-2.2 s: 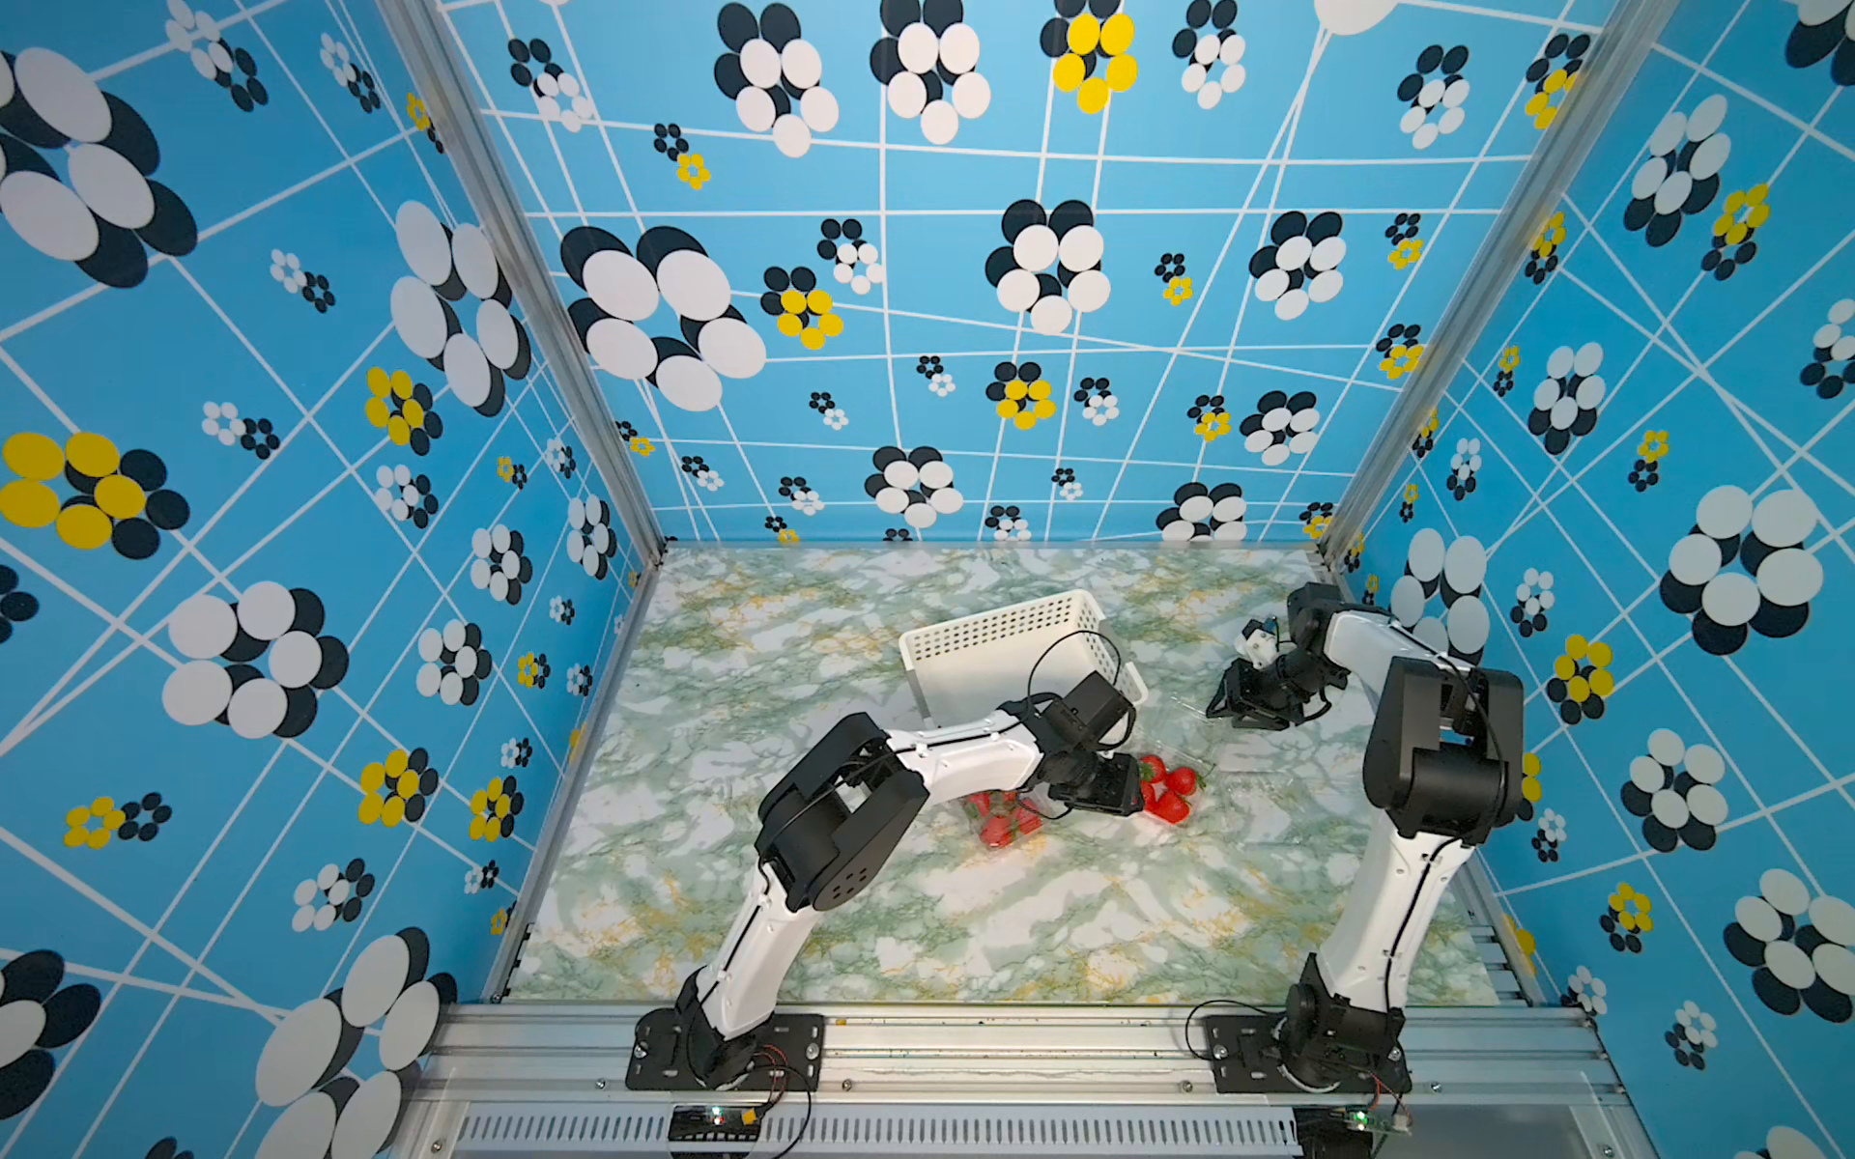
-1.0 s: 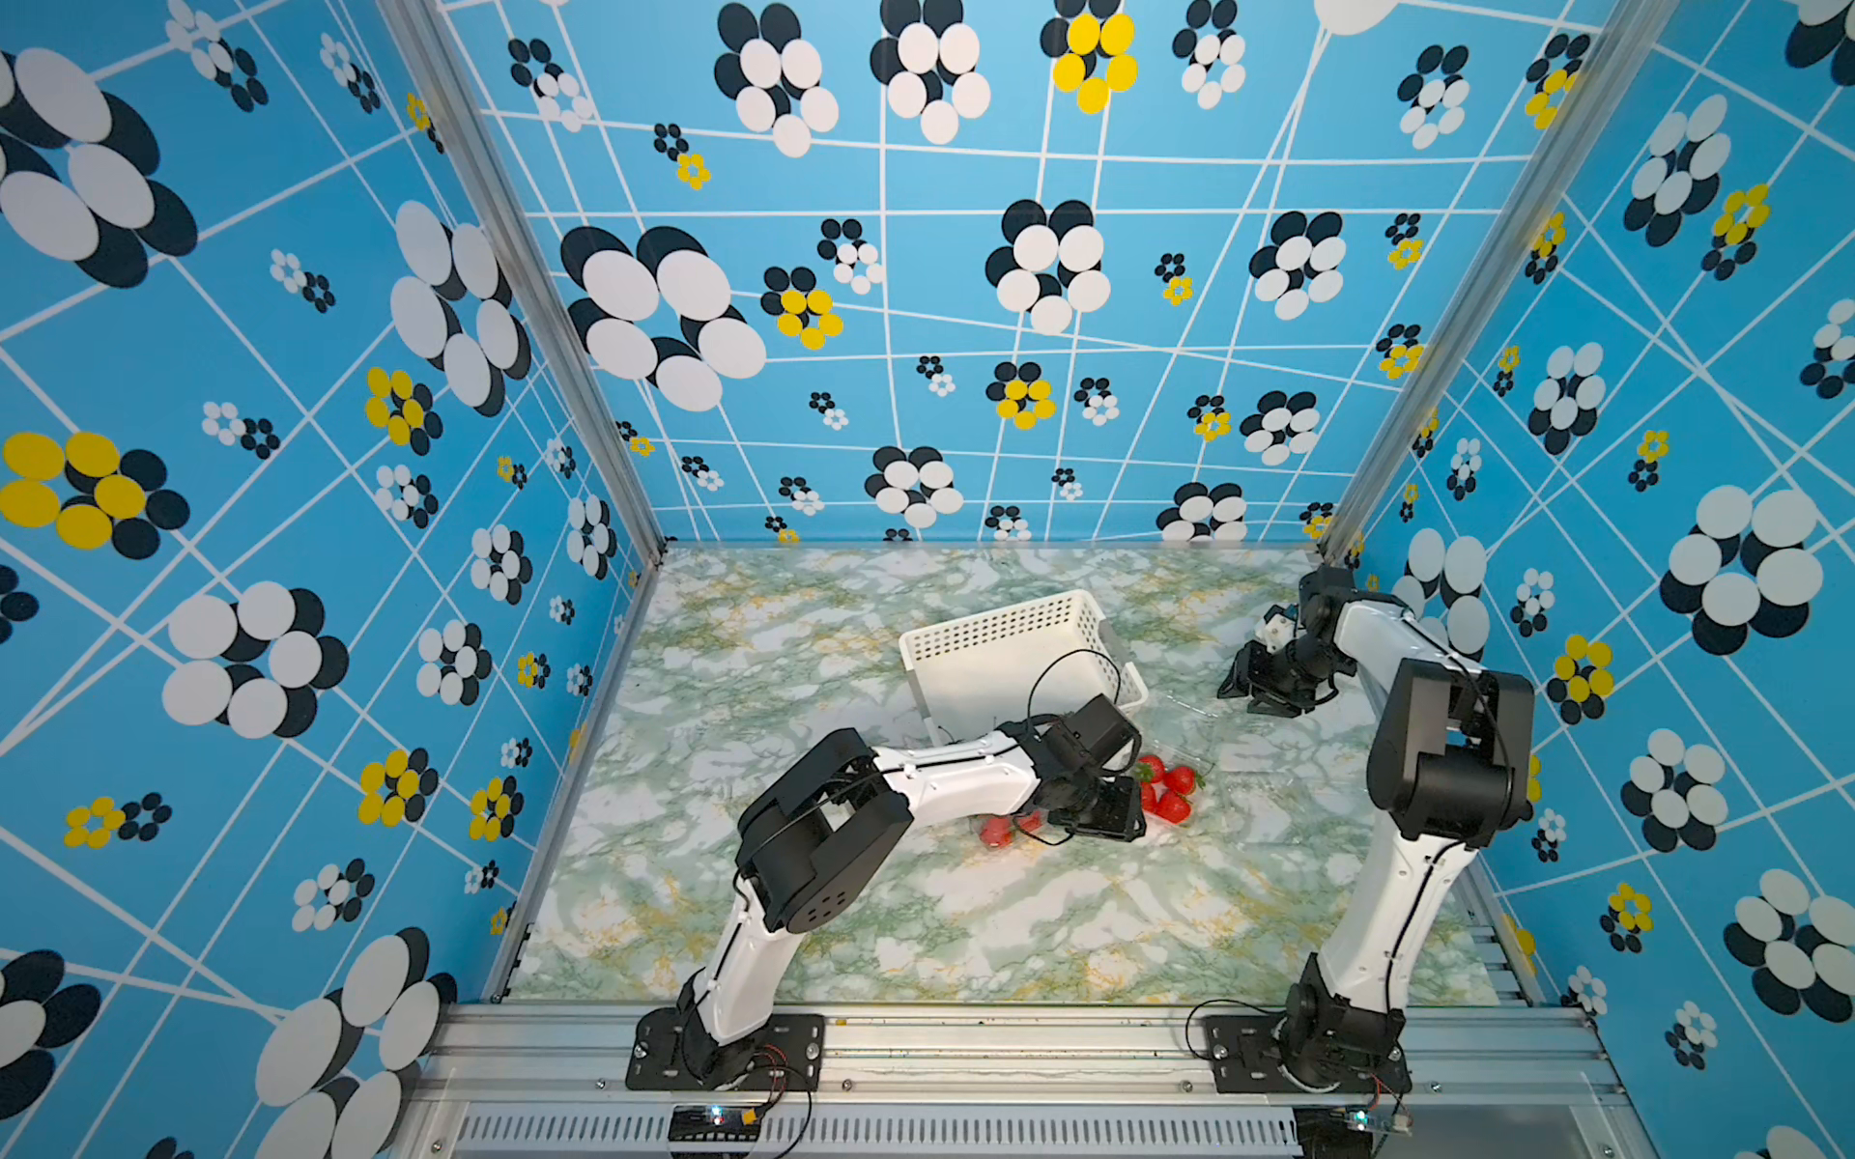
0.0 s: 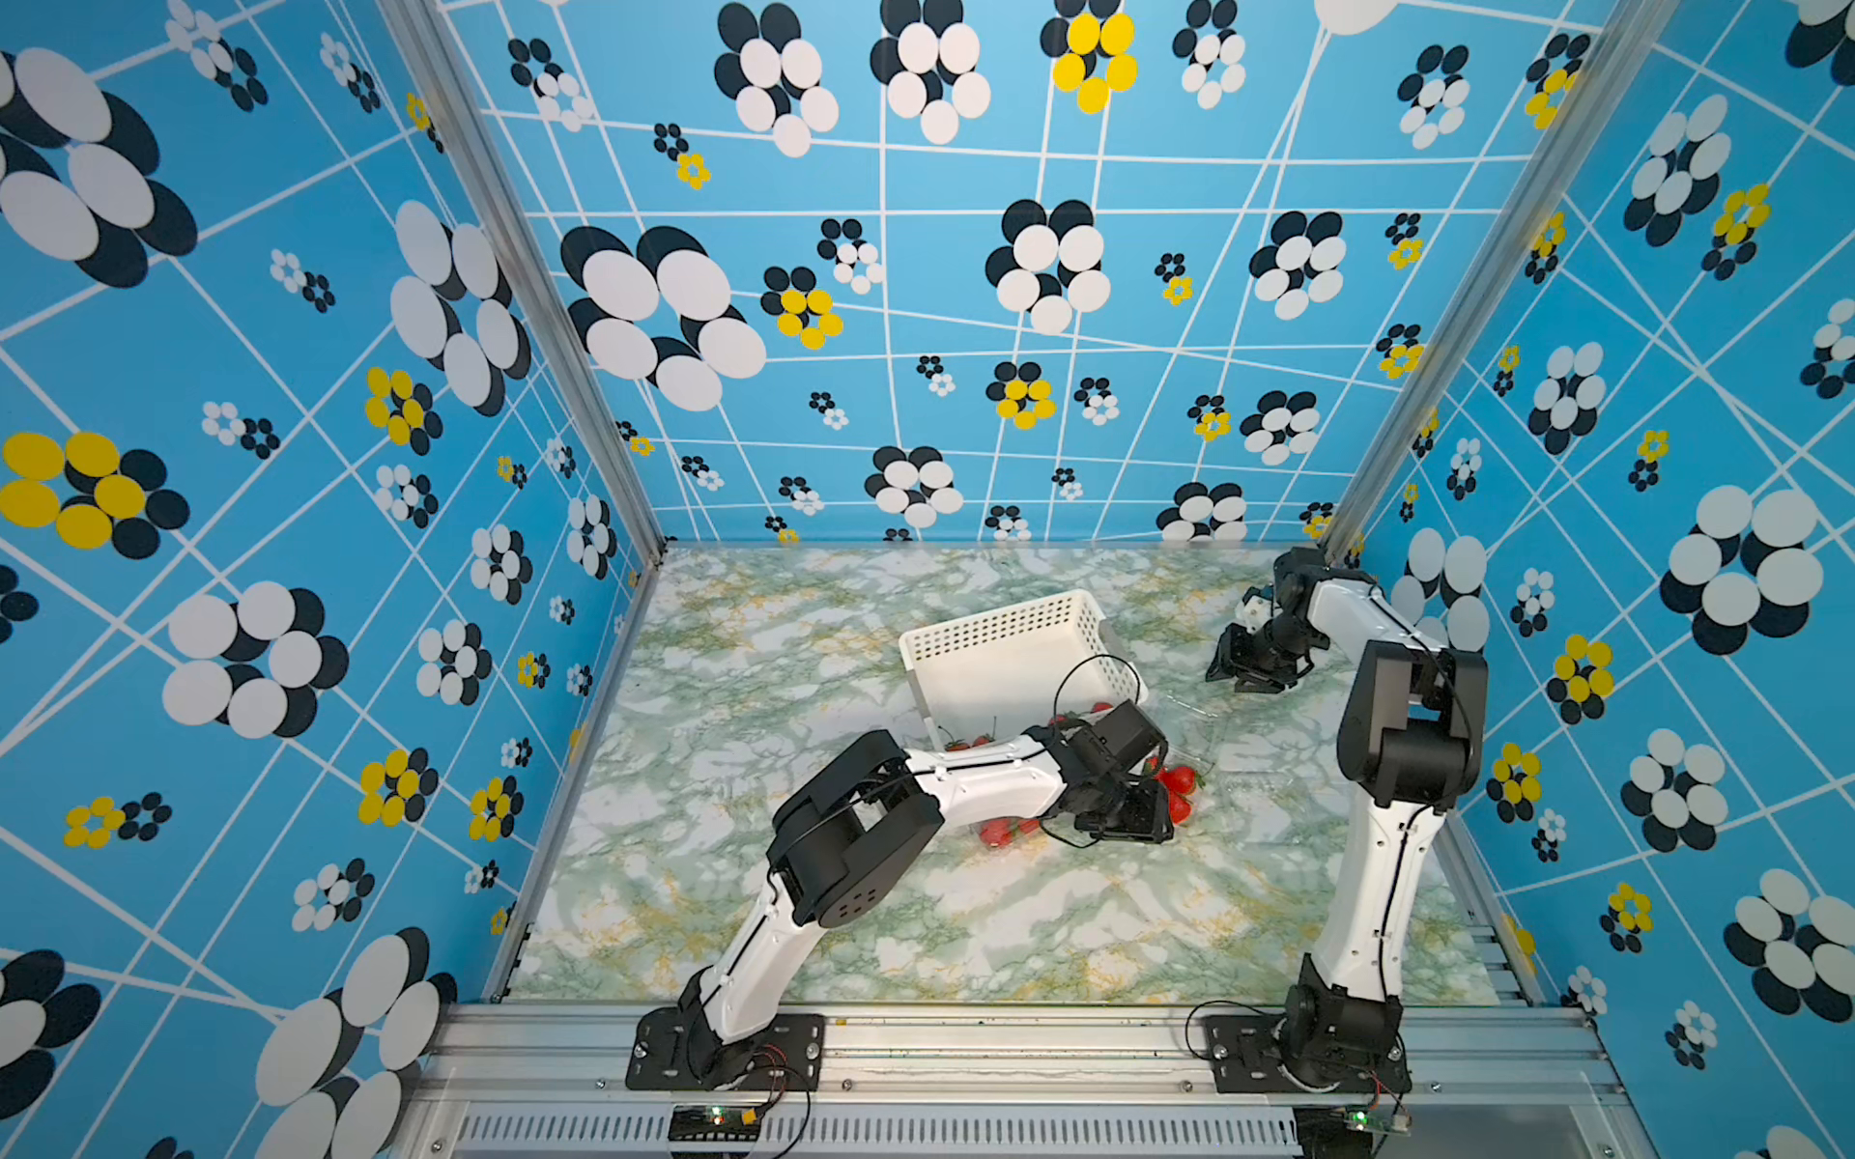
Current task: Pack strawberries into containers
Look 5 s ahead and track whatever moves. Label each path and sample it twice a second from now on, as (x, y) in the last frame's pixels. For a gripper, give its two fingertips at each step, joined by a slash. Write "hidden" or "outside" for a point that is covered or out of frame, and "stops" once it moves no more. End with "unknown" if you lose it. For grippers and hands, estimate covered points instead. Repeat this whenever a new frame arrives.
clear clamshell of strawberries: (1168, 788) (1171, 782) (1170, 774) (1165, 774) (1154, 782) (1148, 785) (1131, 789) (1125, 791) stops
robot's left gripper: (1139, 833)/(1172, 835) (1131, 821)/(1162, 819) (1123, 811)/(1154, 808) (1103, 799)/(1133, 794) (1096, 791)/(1126, 786) (1091, 796)/(1121, 791) (1078, 792)/(1108, 786) stops
robot's right gripper: (1209, 678)/(1236, 688) (1199, 681)/(1224, 689) (1196, 695)/(1217, 701) (1201, 710)/(1225, 717) (1208, 710)/(1233, 717) (1211, 728)/(1236, 735) (1204, 749)/(1230, 759) (1196, 742)/(1223, 754) (1201, 743)/(1228, 754) (1192, 747)/(1217, 758) (1183, 749)/(1206, 761)

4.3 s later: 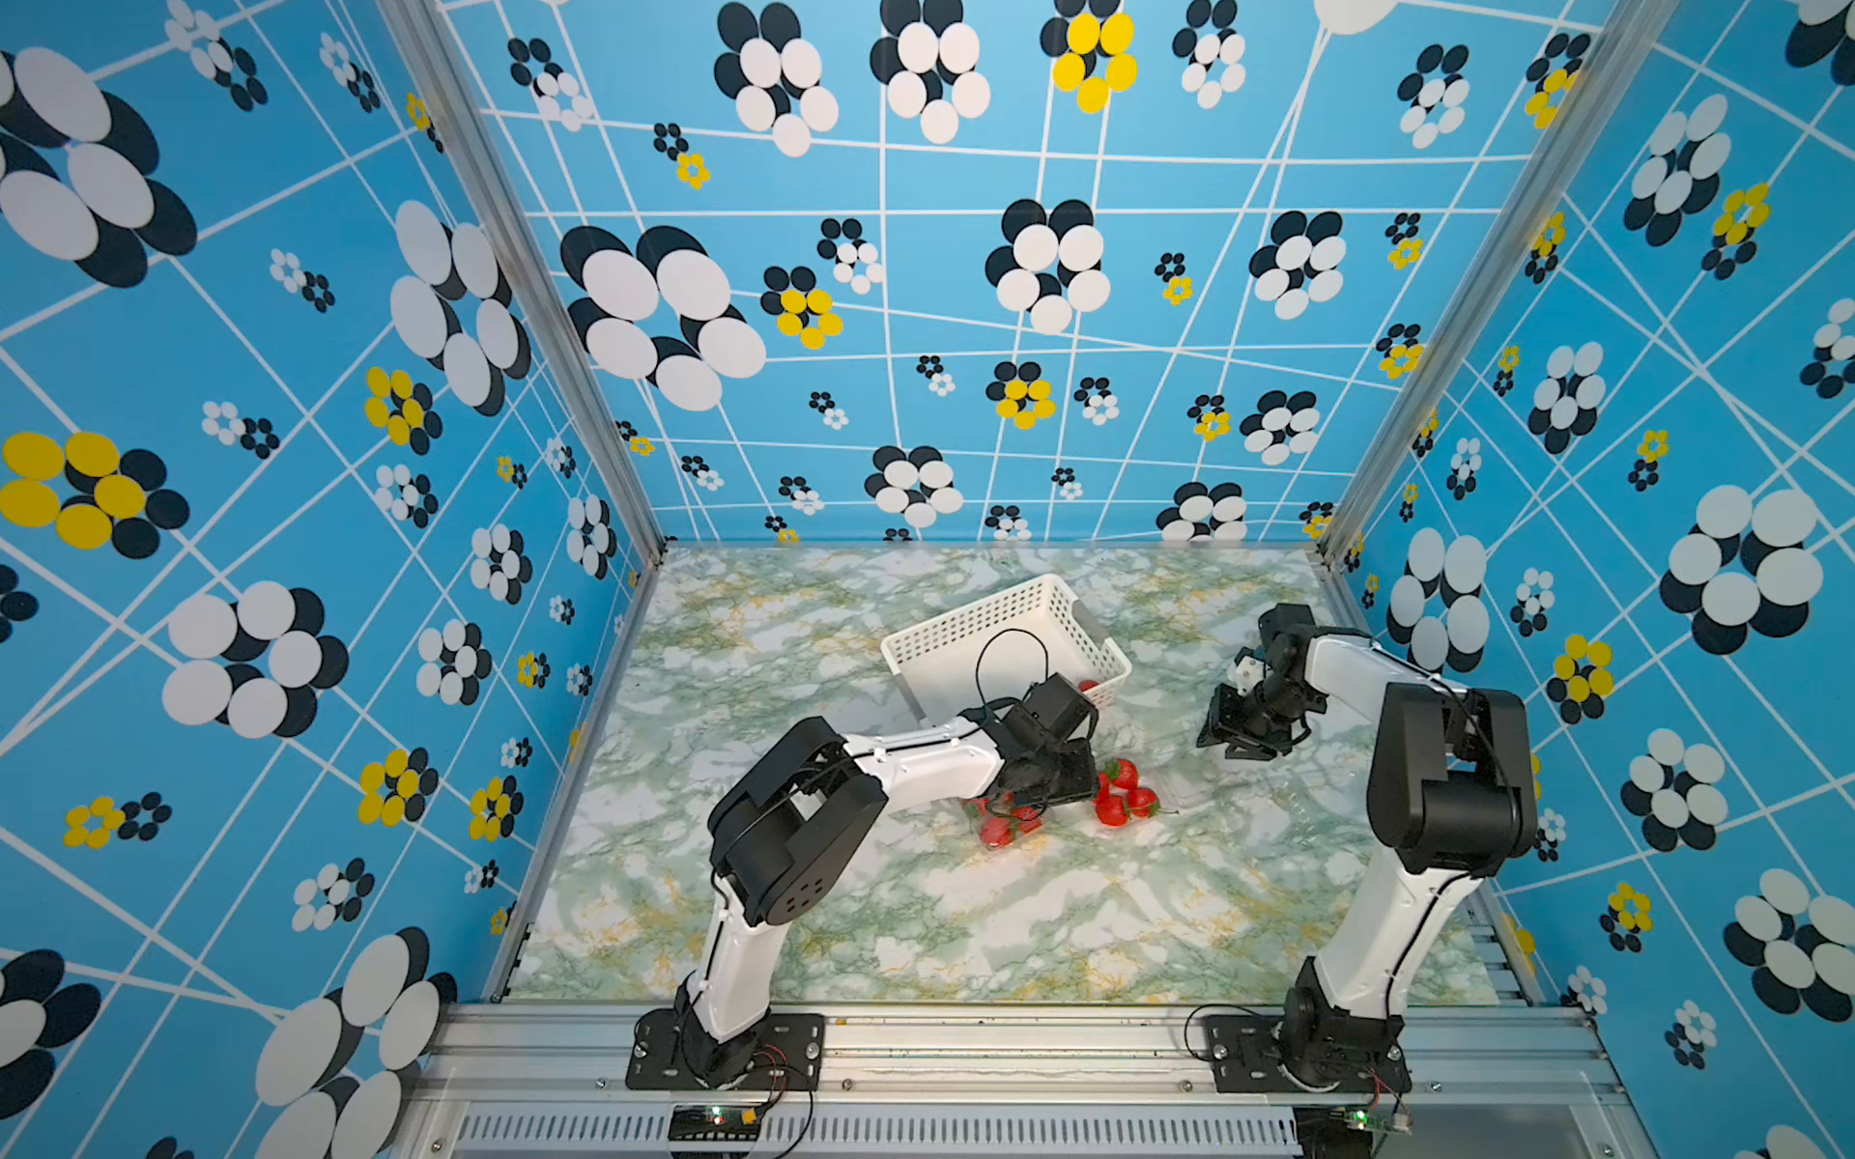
clear clamshell of strawberries: (1125, 791) (1117, 793) (1110, 796) (1104, 799) (1101, 800) (1100, 801) (1097, 802) (1089, 804) stops
robot's left gripper: (1071, 792)/(1099, 787) (1069, 791)/(1098, 785) (1059, 792)/(1088, 787) (1053, 791)/(1081, 786) (1049, 794)/(1078, 789) (1051, 792)/(1080, 787) (1050, 790)/(1079, 784) (1044, 791)/(1073, 785) (1039, 788)/(1067, 782) stops
robot's right gripper: (1199, 745)/(1225, 756) (1184, 749)/(1207, 761) (1186, 748)/(1209, 761) (1181, 750)/(1201, 762) (1175, 730)/(1195, 744) (1151, 727)/(1169, 743) (1131, 722)/(1148, 738) (1122, 736)/(1138, 753) (1100, 742)/(1119, 759) (1090, 753)/(1108, 770) (1083, 762)/(1098, 777)

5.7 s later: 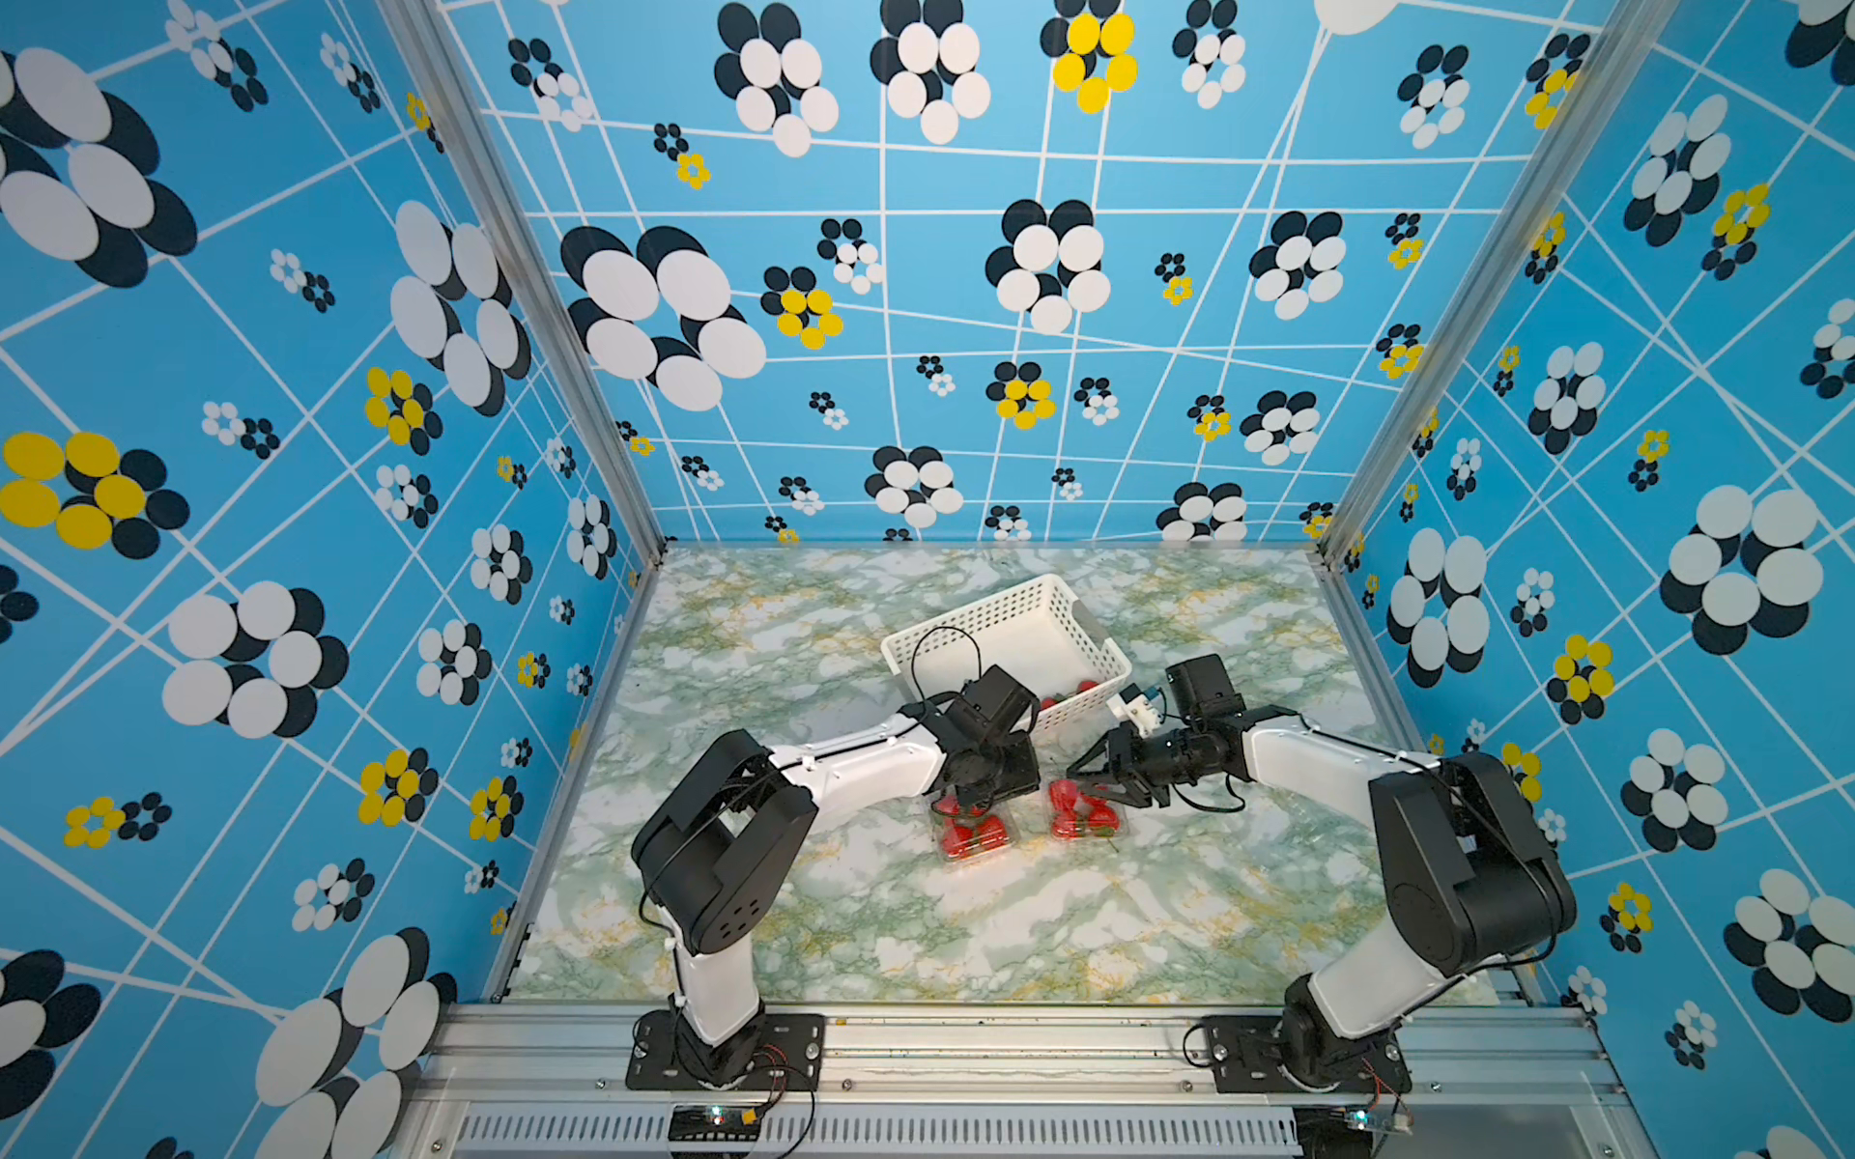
robot's left gripper: (1012, 788)/(1036, 780) (1009, 793)/(1042, 781) (1026, 786)/(1061, 775) (1032, 799)/(1068, 788) (1037, 793)/(1070, 782) (1038, 787)/(1061, 778) (1042, 784)/(1057, 778) (1037, 787)/(1061, 777) (1052, 811)/(1081, 802) (1047, 819)/(1075, 811) (1059, 827)/(1077, 822)

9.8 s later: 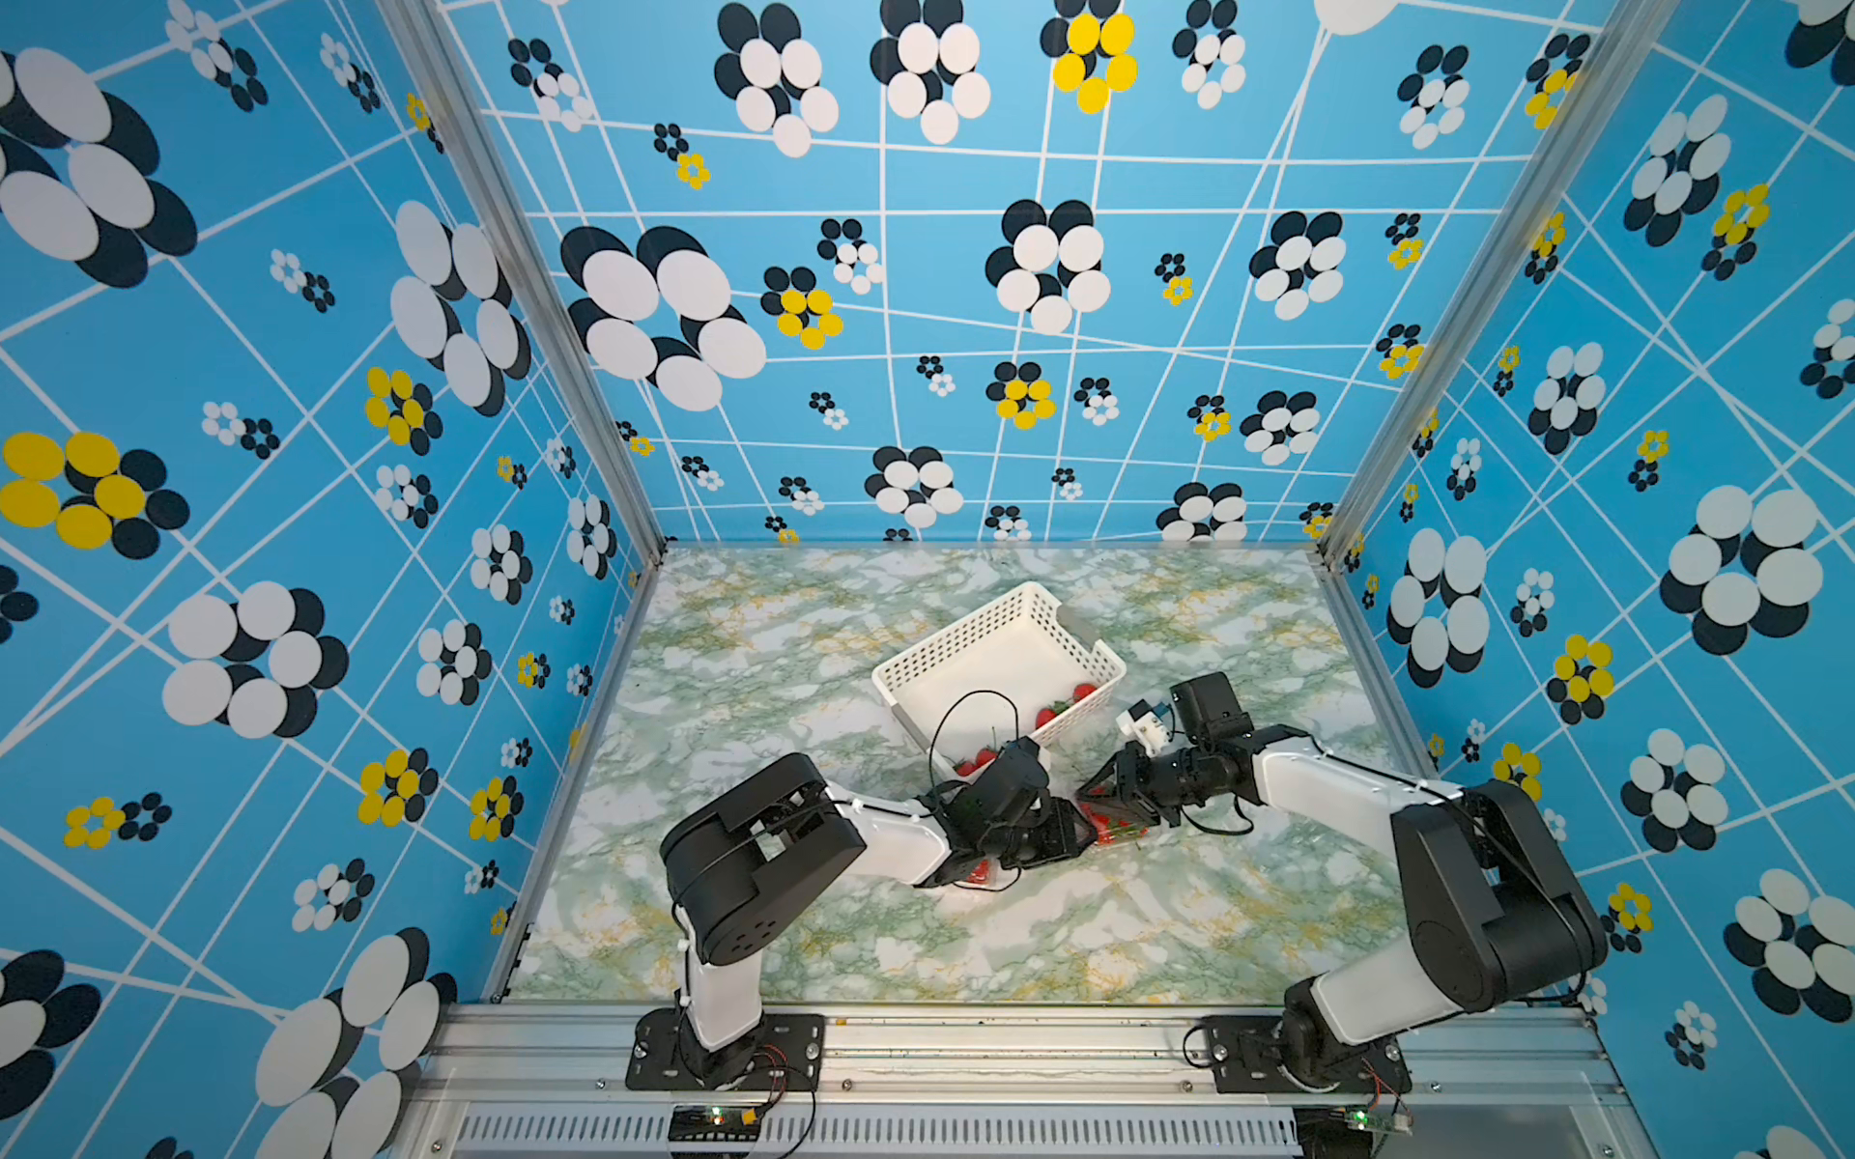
clear clamshell of strawberries: (1113, 820) (1119, 822) (1123, 821) (1128, 817) (1136, 818) (1145, 823) (1154, 829) (1154, 829) (1155, 829) stops
robot's left gripper: (1072, 843)/(1096, 837) (1086, 835)/(1094, 833) (1066, 842)/(1095, 835) (1058, 831)/(1088, 825) (1065, 822)/(1096, 817) (1077, 817)/(1111, 813) (1085, 826)/(1120, 823) (1103, 829)/(1137, 828) (1114, 831)/(1139, 830) stops
robot's right gripper: (1079, 797)/(1091, 807) (1078, 796)/(1091, 806) (1079, 785)/(1093, 795) (1084, 756)/(1099, 767) (1087, 771)/(1100, 783) stops

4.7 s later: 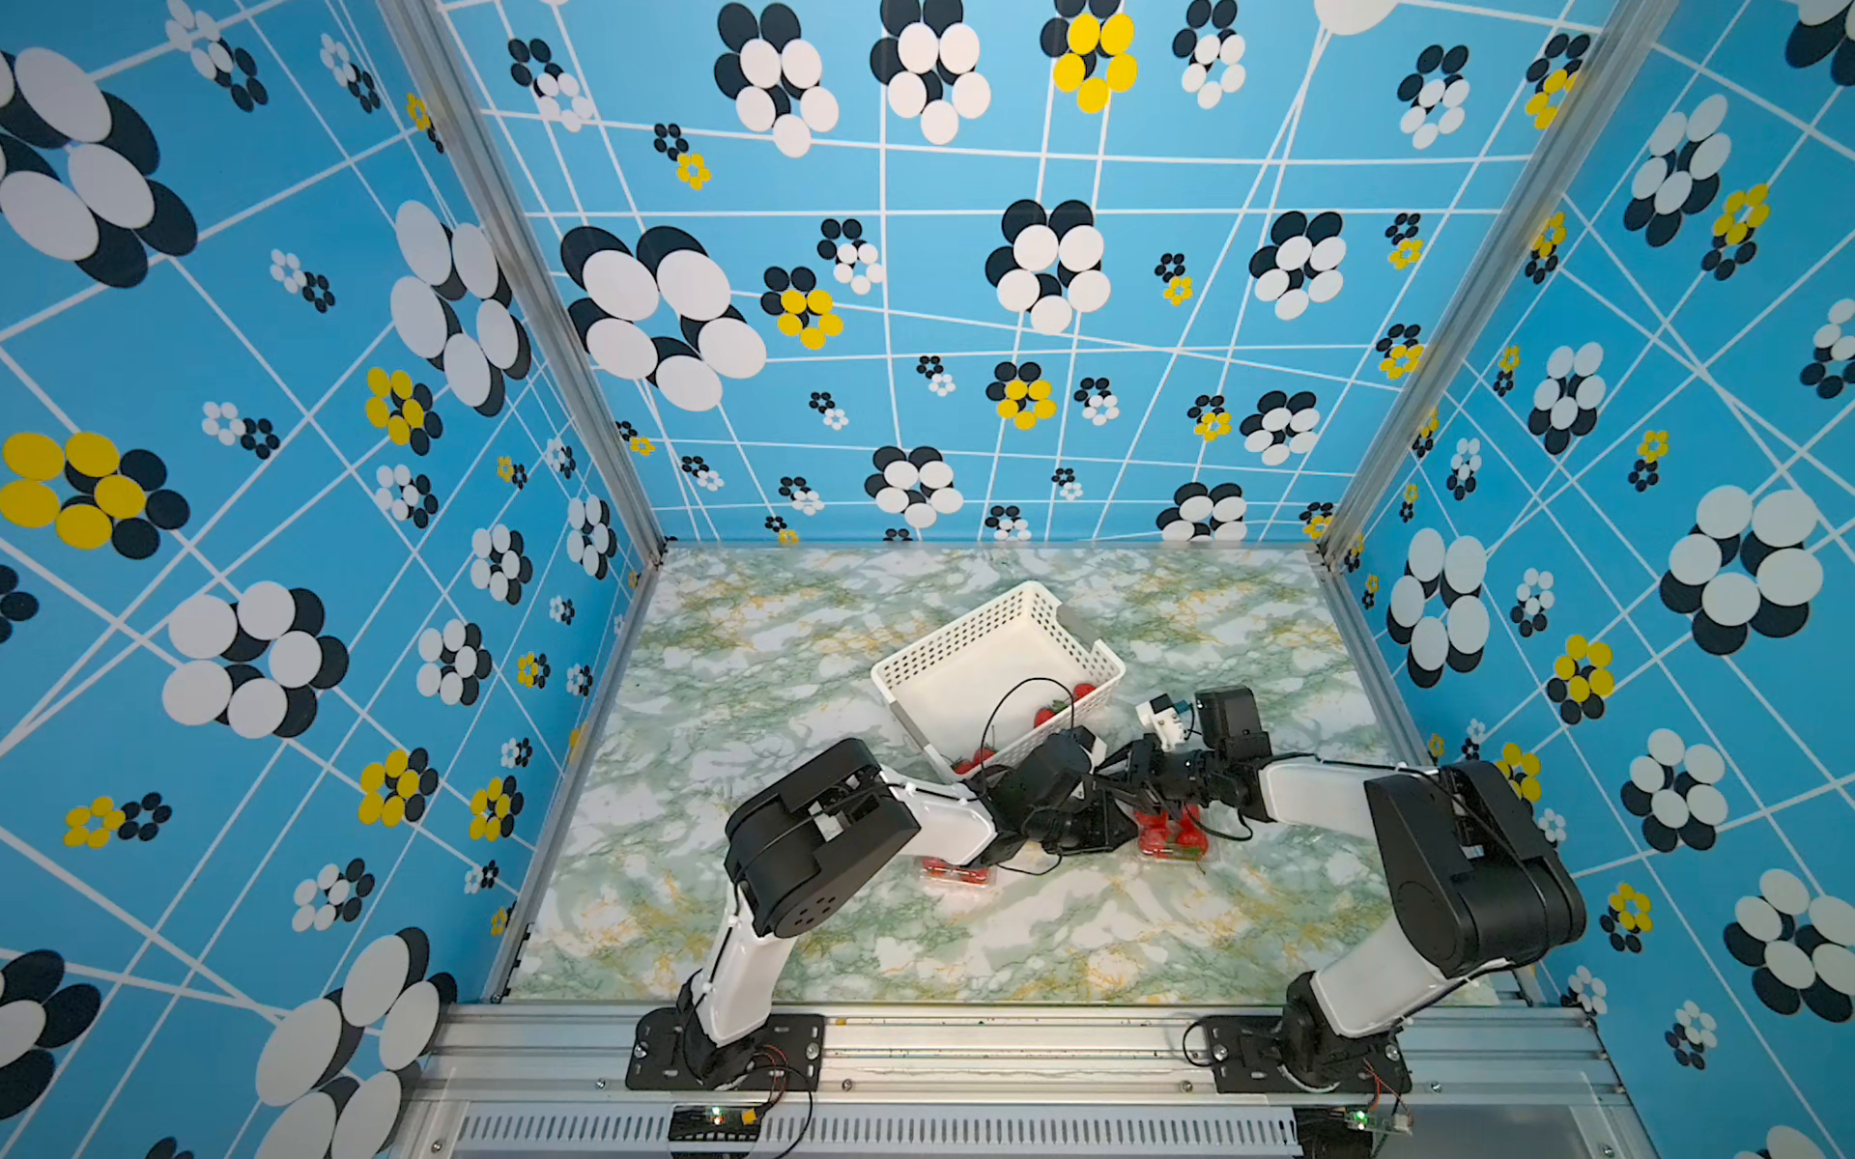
robot's left gripper: (1130, 834)/(1137, 834) (1113, 840)/(1139, 837) (1113, 829)/(1141, 828) (1111, 815)/(1141, 815) (1098, 791)/(1130, 795) (1061, 735)/(1093, 736) stops
robot's right gripper: (1087, 774)/(1096, 785) (1087, 773)/(1097, 785) (1085, 757)/(1100, 773) (1083, 730)/(1099, 747) (1134, 688)/(1159, 705) (1214, 790)/(1246, 811) (1236, 812)/(1263, 833) (1237, 808)/(1261, 826) (1235, 760)/(1257, 777) (1188, 690)/(1208, 703) (1143, 693)/(1164, 702)

